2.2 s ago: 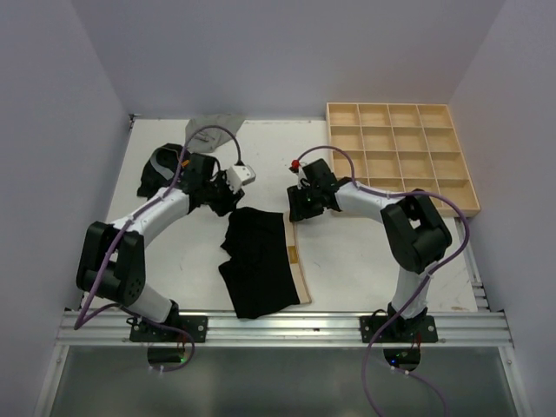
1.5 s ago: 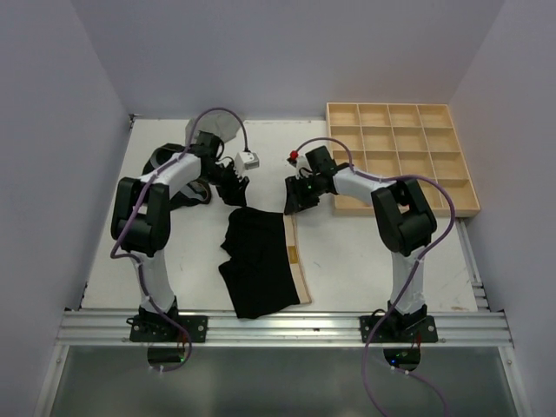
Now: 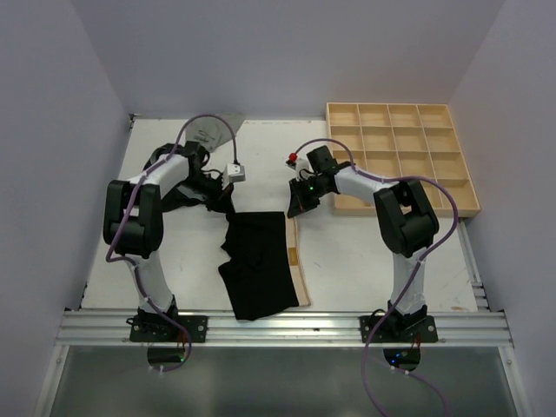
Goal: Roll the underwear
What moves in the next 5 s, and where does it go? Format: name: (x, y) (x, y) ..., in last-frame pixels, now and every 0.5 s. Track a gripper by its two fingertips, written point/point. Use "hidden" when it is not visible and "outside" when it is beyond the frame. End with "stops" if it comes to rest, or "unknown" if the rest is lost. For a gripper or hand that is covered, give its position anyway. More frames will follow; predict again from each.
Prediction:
black underwear with beige waistband: (263, 264) (260, 250) (257, 232) (256, 233) (255, 243) (252, 248) (251, 251) (249, 249) (246, 245) stops
robot's left gripper: (235, 213)/(235, 213) (235, 206)/(235, 206) (232, 164)/(232, 164) (227, 195)/(227, 195) (227, 220)/(227, 220) (221, 243)/(221, 243) (221, 240)/(222, 253) (229, 231)/(231, 246) (232, 225)/(236, 240) (258, 226)/(260, 243) (271, 236)/(272, 250)
robot's right gripper: (289, 216)/(290, 216) (289, 212)/(289, 212) (285, 185)/(286, 185) (290, 201)/(291, 200) (285, 219)/(286, 219) (280, 247)/(280, 246) (279, 249)/(284, 243) (285, 254)/(287, 253) (273, 215)/(275, 215) (292, 238)/(293, 239) (290, 253)/(290, 253)

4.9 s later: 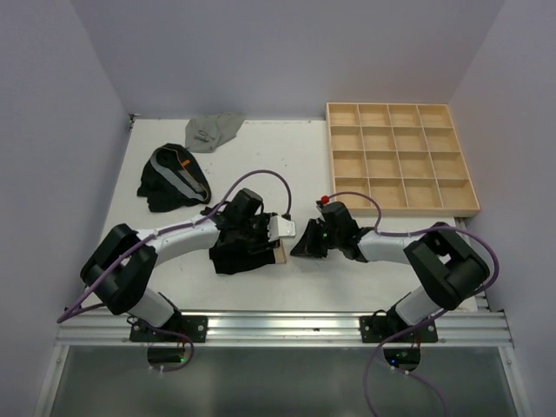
robot's left gripper: (270, 235)/(271, 248) (271, 243)/(272, 244) (271, 245)/(271, 245) (270, 245)/(270, 245) (272, 243)/(272, 243) (271, 242)/(271, 242) (272, 248)/(272, 248) (275, 259)/(275, 259) (280, 257)/(280, 257) (283, 265)/(283, 265) (282, 263)/(282, 263)
robot's right gripper: (291, 253)/(291, 253) (284, 264)/(284, 264) (281, 263)/(281, 263) (285, 248)/(285, 248) (284, 248)/(284, 248) (281, 238)/(281, 238) (278, 236)/(278, 236) (277, 235)/(277, 235) (277, 236)/(277, 236) (278, 235)/(278, 235) (299, 224)/(300, 224)

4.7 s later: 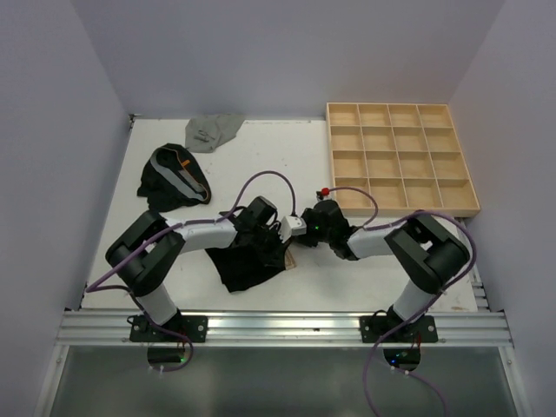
robot's left gripper: (284, 264)/(284, 264) (279, 260)/(279, 261) (277, 255)/(277, 255) (279, 248)/(279, 248) (280, 254)/(280, 254) (281, 262)/(281, 262) (279, 261)/(282, 269) (259, 237)/(261, 246) (227, 261)/(229, 271) (240, 239)/(242, 248) (235, 229)/(235, 237)
robot's right gripper: (284, 234)/(286, 235) (303, 229)/(303, 229) (295, 253)/(295, 253) (286, 252)/(286, 252) (284, 251)/(284, 252) (284, 251)/(284, 251) (291, 246)/(291, 246) (281, 243)/(281, 243) (269, 251)/(269, 251) (281, 256)/(281, 256) (271, 231)/(271, 231)

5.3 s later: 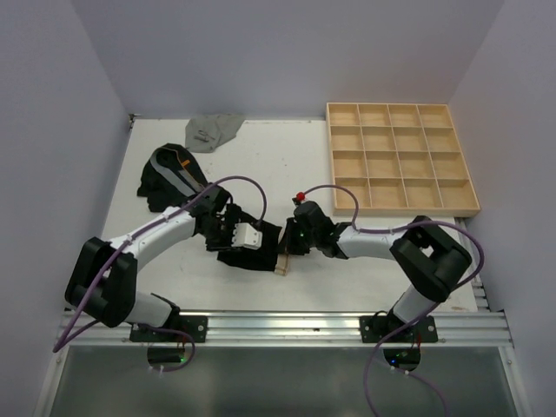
robot's left gripper: (229, 241)/(228, 250) (226, 251)/(226, 255) (225, 246)/(225, 246) (218, 263)/(218, 263) (225, 247)/(224, 257) (224, 192)/(231, 205) (218, 189)/(228, 196) (220, 195)/(230, 202) (224, 206)/(230, 211) (227, 214)/(227, 214) (217, 212)/(217, 212)
robot's right gripper: (276, 250)/(276, 250) (272, 253)/(272, 253) (271, 253)/(271, 253) (271, 253)/(271, 253) (273, 251)/(274, 251) (278, 217)/(285, 217) (286, 232)/(292, 234) (285, 238)/(289, 240) (286, 239)/(287, 239) stops

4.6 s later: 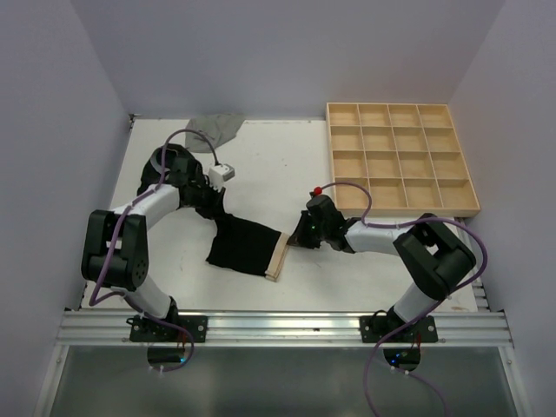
black underwear with beige waistband: (247, 247) (245, 243) (243, 243) (242, 243) (243, 240) (243, 236) (244, 235) (251, 225) (248, 224) (246, 224) (242, 223)
robot's left gripper: (224, 215)/(224, 215) (218, 209)/(218, 209) (203, 179)/(219, 190) (230, 205)/(234, 209) (227, 219)/(229, 220) (221, 213)/(225, 217) (221, 231)/(223, 231) (227, 223)/(230, 222) (212, 206)/(216, 218) (212, 230)/(212, 246) (216, 237)/(214, 253)
robot's right gripper: (288, 242)/(288, 242) (288, 241)/(288, 241) (281, 221)/(290, 222) (261, 226)/(268, 228) (263, 232)/(267, 233) (258, 231)/(262, 232) (257, 253)/(260, 254) (272, 236)/(275, 238) (271, 231)/(278, 226) (281, 251)/(286, 241) (281, 256)/(284, 245)

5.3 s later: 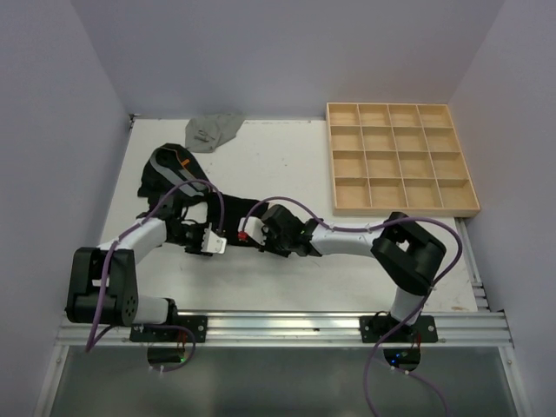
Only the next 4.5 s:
black underwear with beige waistband: (239, 222) (238, 226) (236, 233) (237, 235) stops
robot's left gripper: (217, 237)/(215, 248) (216, 239)/(216, 239) (213, 250)/(212, 251) (216, 242)/(214, 258) (203, 218)/(205, 236) (204, 220)/(206, 238) (204, 221)/(205, 240) (202, 233)/(202, 253) (207, 243)/(204, 261) (211, 249)/(209, 259)
robot's right gripper: (273, 249)/(274, 244) (272, 247)/(272, 247) (273, 258)/(274, 256) (272, 263)/(275, 253) (265, 266)/(267, 258) (265, 260)/(265, 260) (269, 253)/(269, 253) (274, 263)/(274, 257) (274, 270)/(274, 254) (269, 263)/(269, 262)

